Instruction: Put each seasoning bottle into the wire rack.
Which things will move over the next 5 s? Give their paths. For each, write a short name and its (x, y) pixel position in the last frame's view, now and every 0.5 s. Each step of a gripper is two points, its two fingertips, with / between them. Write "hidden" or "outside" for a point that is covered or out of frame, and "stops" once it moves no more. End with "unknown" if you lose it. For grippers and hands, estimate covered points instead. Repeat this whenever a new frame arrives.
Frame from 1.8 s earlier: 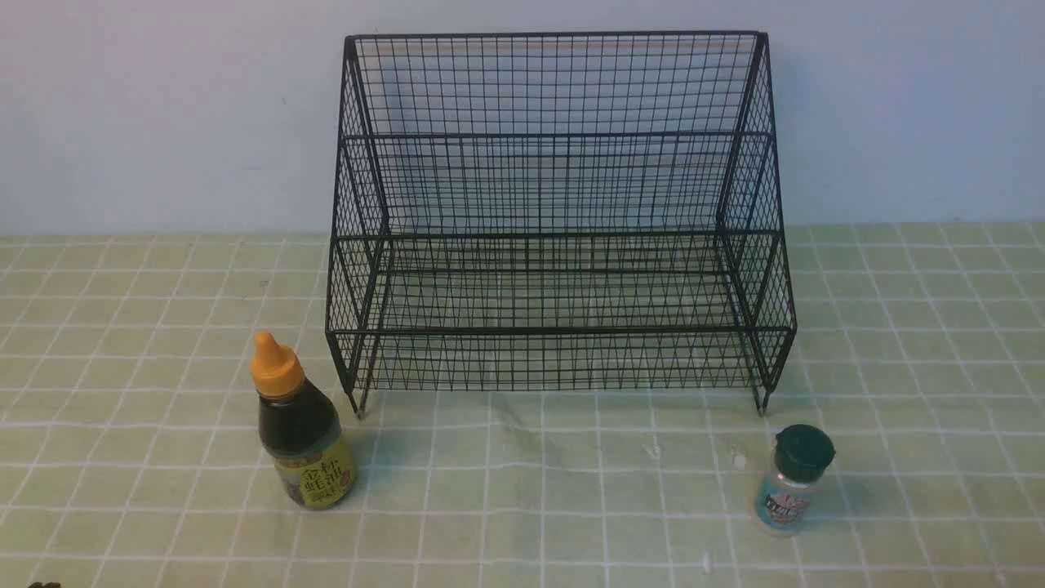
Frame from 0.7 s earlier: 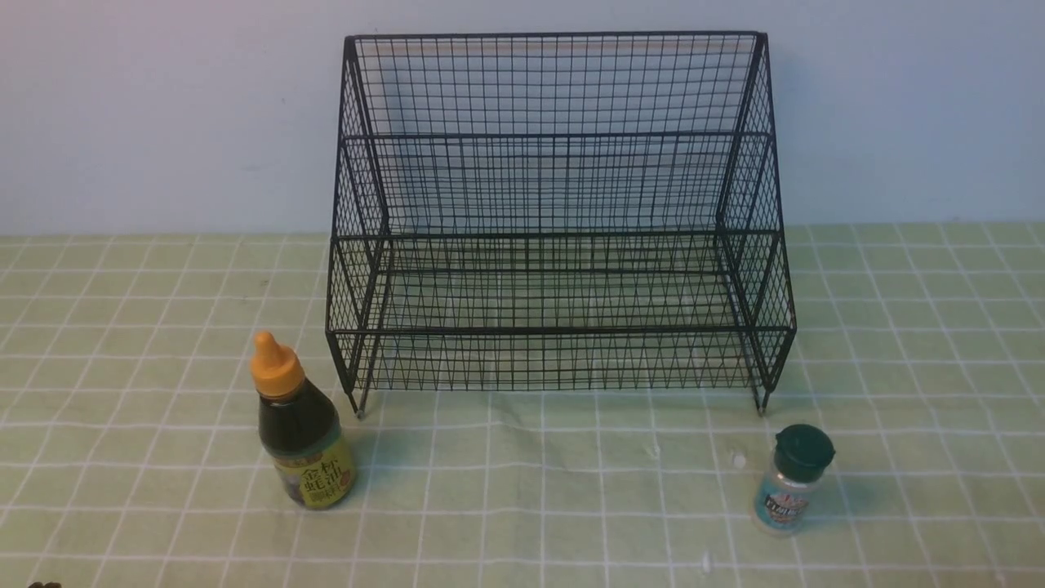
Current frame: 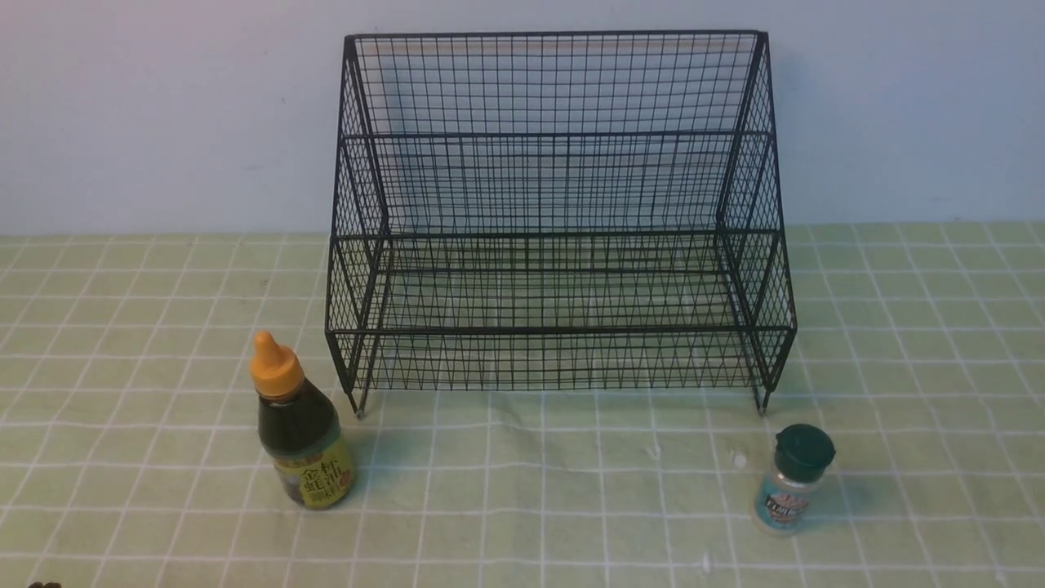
small shaker with green cap: (792, 479) (792, 479) (792, 479) (792, 479) (815, 452) (806, 305) (754, 279) (733, 325) stops
robot's right gripper: outside outside (851, 360)/(852, 360) (776, 434)/(840, 419) (794, 465)/(836, 453) (838, 235)/(888, 221) (734, 272)/(773, 260) (711, 312)/(750, 299) (738, 260)/(783, 246) outside outside

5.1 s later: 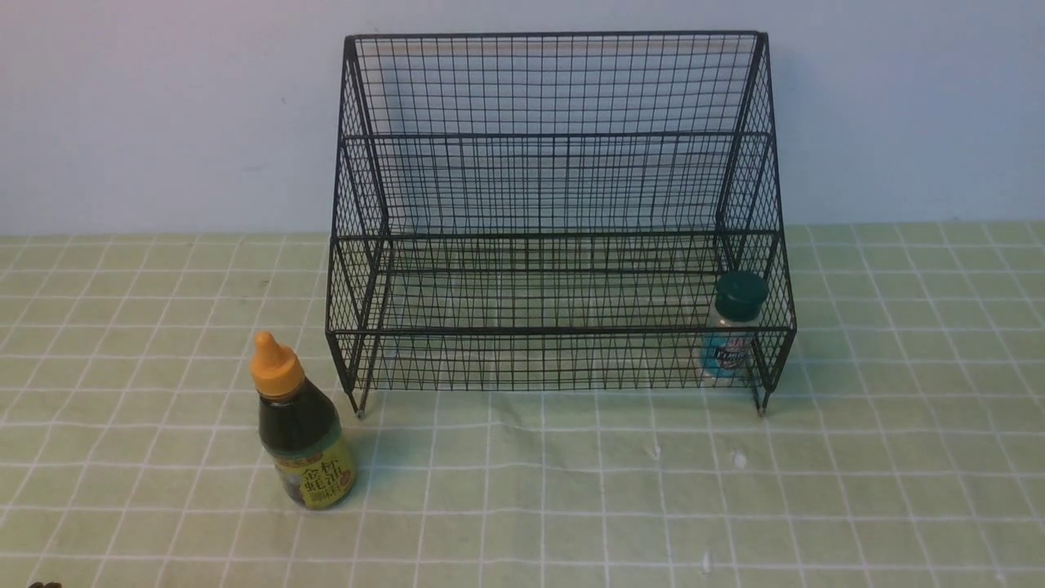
dark sauce bottle with orange cap: (302, 428) (302, 428) (302, 428) (302, 428) (302, 428) (302, 428) (302, 428) (302, 428) (302, 428) (302, 428) (299, 399)
robot's left gripper: outside outside outside outside outside (17, 531)/(17, 531) outside (84, 324)/(84, 324) (175, 301)/(203, 306) (229, 309)/(301, 334) (253, 369)/(315, 388)

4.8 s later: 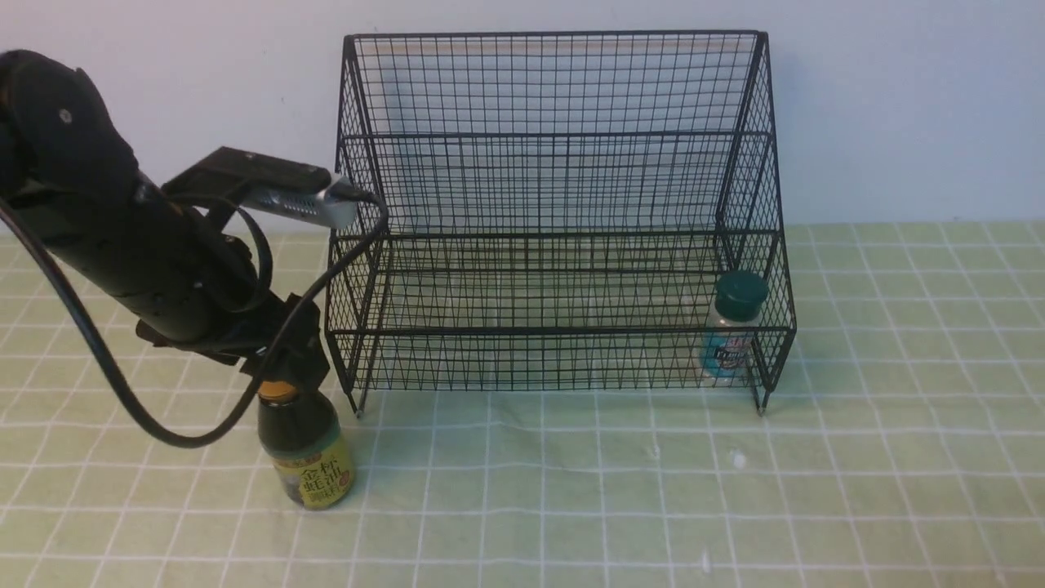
dark sauce bottle with orange cap: (302, 428) (293, 342) (321, 252) (371, 240) (389, 279) (399, 292) stops
robot's left gripper: (249, 356)/(317, 379) (253, 386)/(287, 397) (274, 165)/(315, 179) (342, 175)/(378, 191) (380, 238)/(412, 253) (356, 205)/(410, 230) outside outside outside outside outside

